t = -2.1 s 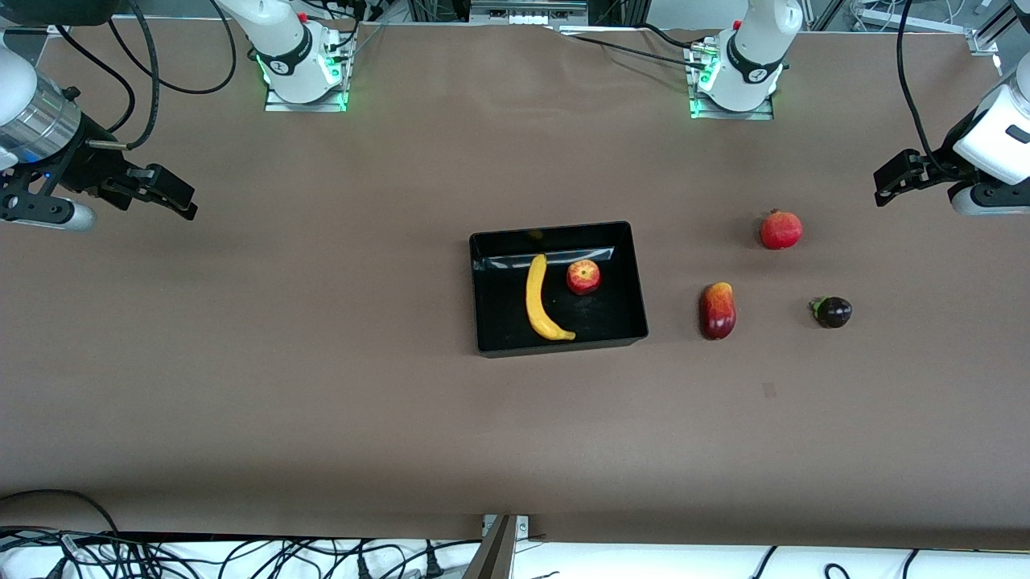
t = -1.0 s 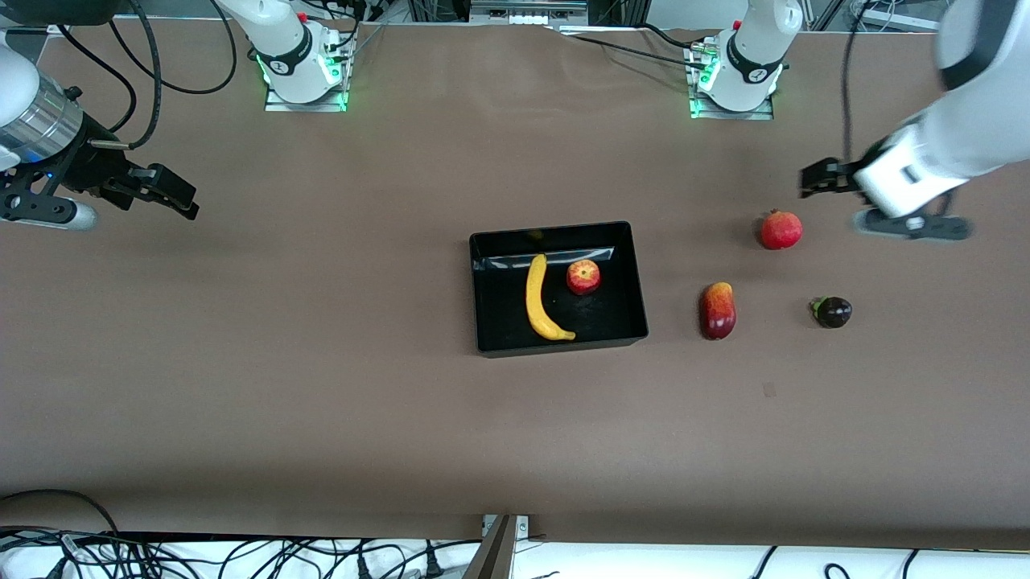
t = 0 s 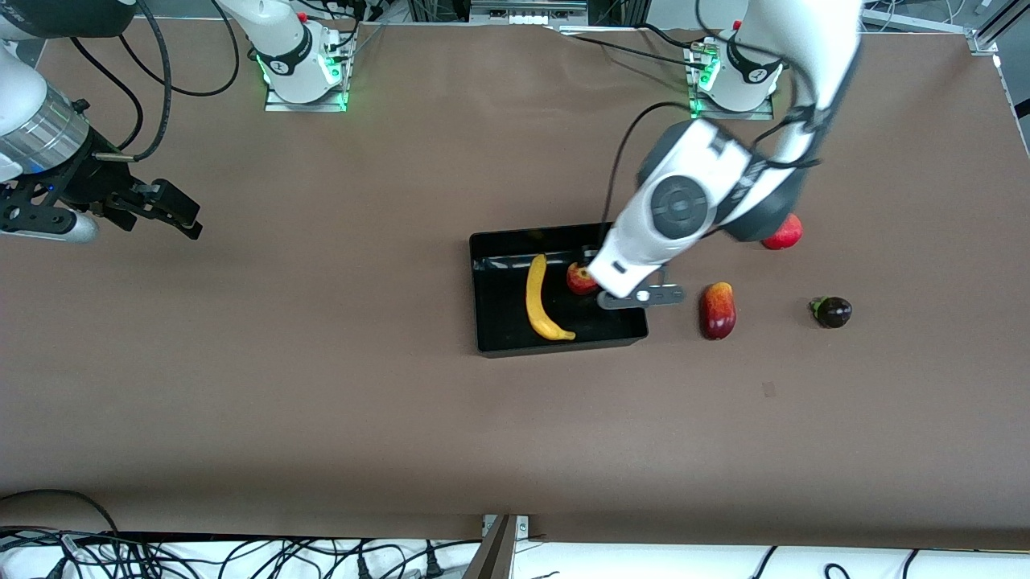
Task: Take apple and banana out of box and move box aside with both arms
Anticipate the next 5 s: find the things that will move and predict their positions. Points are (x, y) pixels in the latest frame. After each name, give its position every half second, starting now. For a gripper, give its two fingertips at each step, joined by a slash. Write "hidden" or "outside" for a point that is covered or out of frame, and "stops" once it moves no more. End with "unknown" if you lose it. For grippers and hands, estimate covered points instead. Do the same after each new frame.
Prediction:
small red-yellow apple: (583, 277) hidden hidden hidden (724, 241) (706, 238) hidden hidden (695, 236) stops
robot's left gripper: (591, 264)/(639, 260) (557, 275)/(600, 272) (570, 281)/(605, 279) (599, 278)/(631, 273) (706, 250)/(740, 250) (682, 241)/(711, 242) (686, 246)/(731, 248) (583, 266)/(631, 265) (499, 296)/(541, 294) (504, 296)/(545, 295) (523, 295)/(540, 295)

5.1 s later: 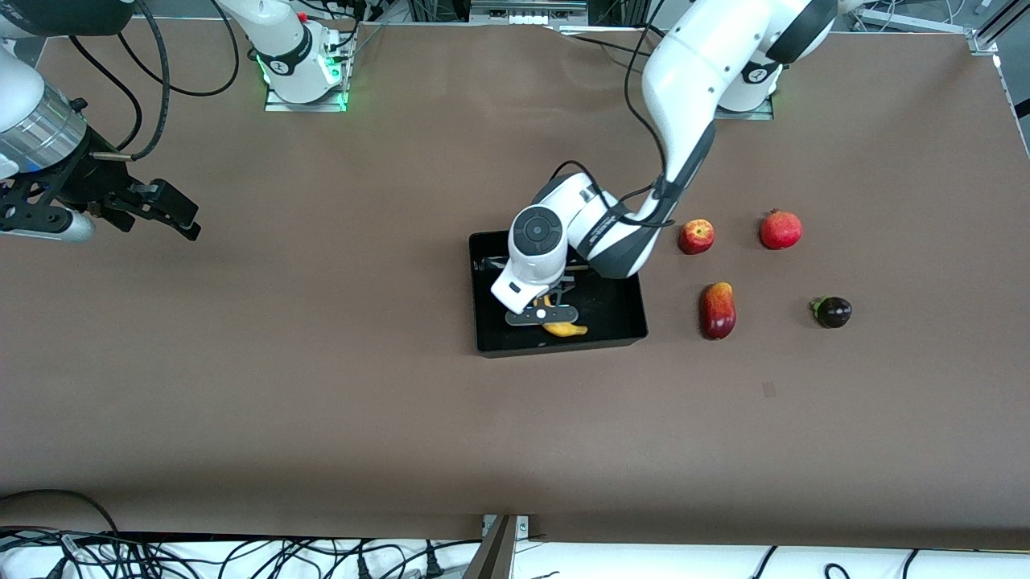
yellow banana: (552, 296) (633, 300) (721, 311) (770, 328) (766, 330) stops
black plastic box: (558, 288) (558, 288) (558, 288) (558, 288) (558, 288) (558, 288) (555, 289) (537, 294) (464, 304) (365, 308) (318, 305)
robot's left gripper: (532, 294)/(547, 293) (606, 289)/(624, 289) (729, 304)/(747, 309) (759, 317)/(774, 322) (781, 322)/(815, 339) (816, 218)/(873, 245) (815, 178)/(883, 195) (844, 213)/(910, 211) (863, 208)/(928, 204) (857, 205)/(923, 202) (855, 203)/(922, 200)
robot's right gripper: (141, 230)/(199, 237) (141, 230)/(199, 237) (144, 230)/(203, 237) (245, 254)/(301, 254) (408, 284)/(457, 283) (458, 302)/(503, 299) (467, 310)/(491, 308) (469, 310)/(471, 310) (376, 322)/(378, 322) (267, 327)/(270, 327) (241, 327)/(243, 327)

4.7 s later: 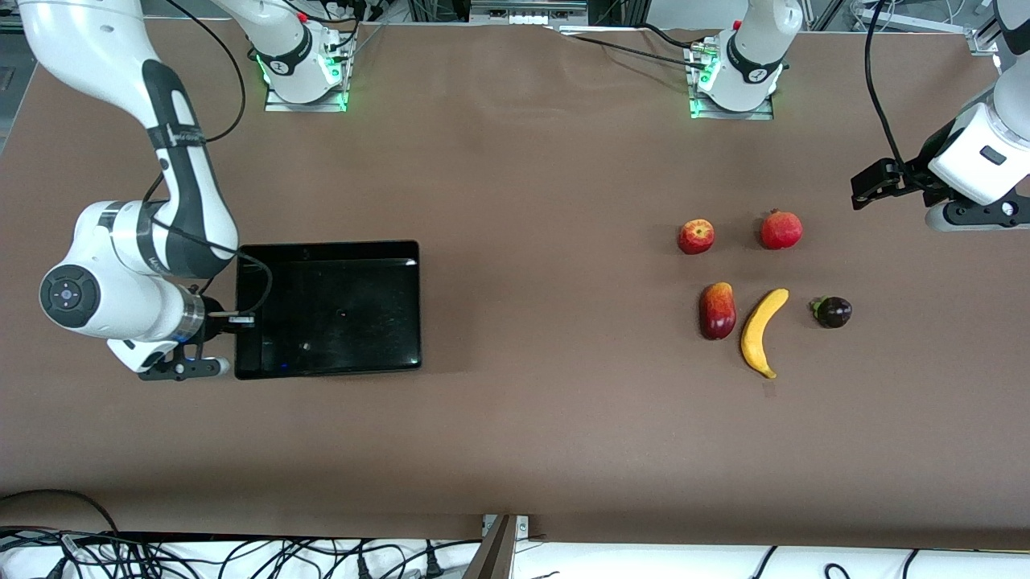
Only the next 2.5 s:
robot's left gripper: (856, 204)/(922, 201) (856, 202)/(922, 200) (851, 201)/(917, 200) (833, 197)/(899, 198) stops
robot's right gripper: (251, 329)/(253, 329) (242, 323)/(244, 323) (224, 319)/(246, 319) (155, 297)/(207, 293) (113, 222)/(170, 215) (128, 210)/(186, 203)

